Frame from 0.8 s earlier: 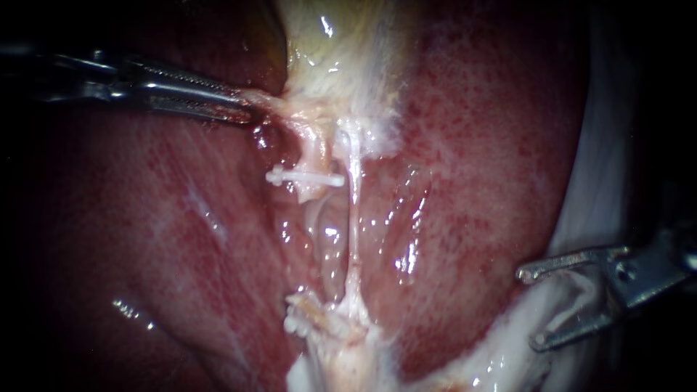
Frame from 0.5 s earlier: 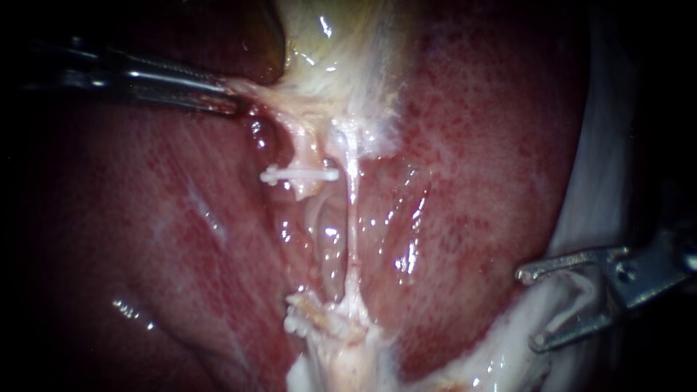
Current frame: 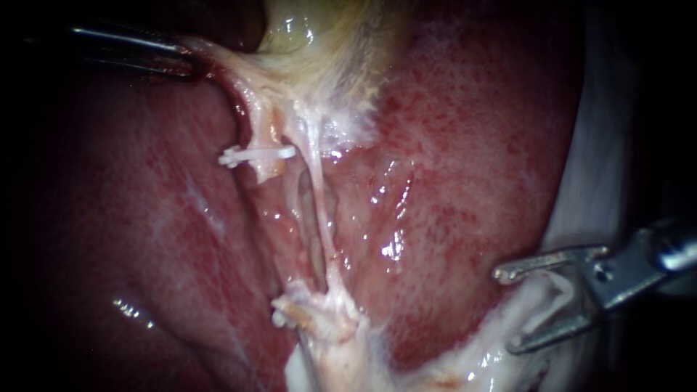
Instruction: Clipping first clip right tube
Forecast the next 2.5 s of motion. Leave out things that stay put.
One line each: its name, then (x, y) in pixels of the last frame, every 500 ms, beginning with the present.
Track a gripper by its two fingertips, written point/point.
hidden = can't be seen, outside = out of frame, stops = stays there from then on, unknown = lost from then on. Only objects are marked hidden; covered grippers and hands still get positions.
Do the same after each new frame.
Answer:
white surgical clip: (542, 303) (425, 265) (377, 265) (340, 270) (333, 291) (332, 293)
right gripper: (498, 274)/(513, 346) (386, 232)/(384, 305) (344, 237)/(338, 300) (304, 251)/(302, 308) (289, 273)/(296, 332) (288, 282)/(294, 327)

